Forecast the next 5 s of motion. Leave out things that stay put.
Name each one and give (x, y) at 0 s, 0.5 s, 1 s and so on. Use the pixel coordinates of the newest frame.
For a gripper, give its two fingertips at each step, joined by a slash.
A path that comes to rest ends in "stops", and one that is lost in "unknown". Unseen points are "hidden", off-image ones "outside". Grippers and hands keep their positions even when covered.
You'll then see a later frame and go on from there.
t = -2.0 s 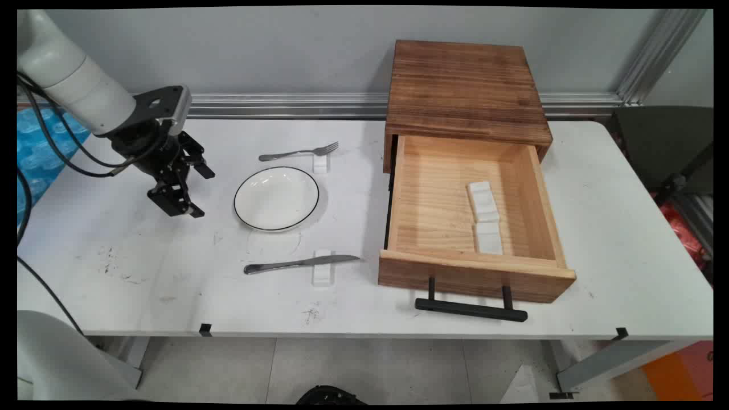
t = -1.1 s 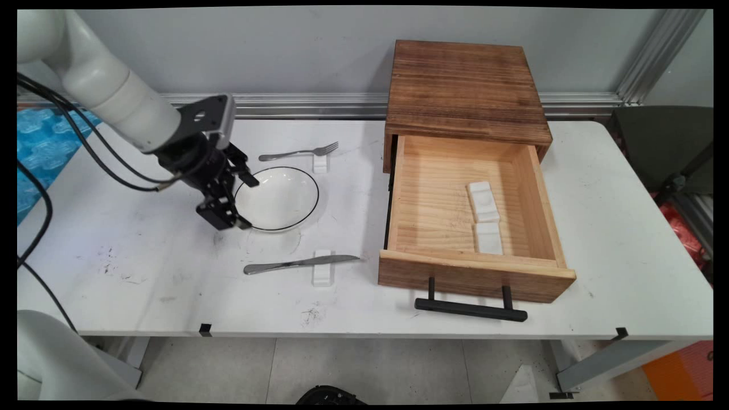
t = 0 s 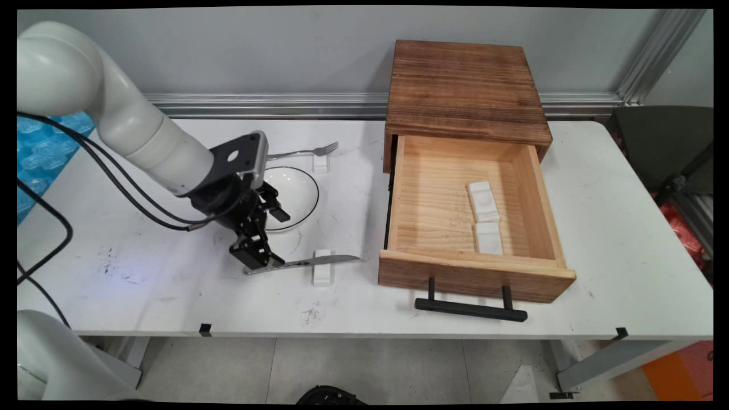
silver table knife: (302, 263) (302, 263) (302, 263) (302, 263) (302, 263) (303, 266) (304, 264) (300, 253) (297, 236) (299, 209) (314, 181)
black robot gripper: (281, 263)/(287, 219) (286, 274)/(291, 229) (288, 278)/(293, 234) (291, 280)/(295, 238) (293, 281)/(296, 241) (296, 273)/(298, 263) (298, 270)/(300, 262) (295, 260)/(297, 251) (290, 243)/(293, 234) (291, 216)/(294, 207) (306, 189)/(309, 179)

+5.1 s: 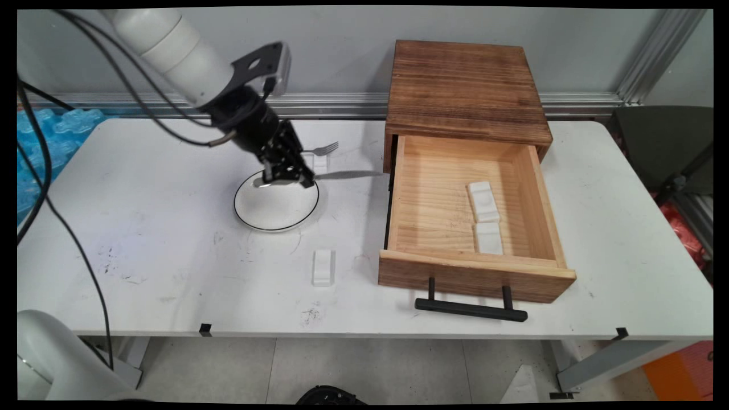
silver table knife: (318, 178) (358, 155) (401, 150) (441, 158) (464, 182) (476, 202) (478, 216) (479, 225) (478, 232) (476, 236) (473, 239)
black robot gripper: (310, 186)/(312, 175) (348, 164)/(351, 154) (390, 160)/(394, 149) (430, 168)/(433, 157) (454, 191)/(456, 181) (465, 211)/(468, 201) (469, 224)/(470, 214) (469, 233)/(471, 223) (468, 239)/(469, 230) (467, 243)/(468, 233) (468, 250)/(468, 226)

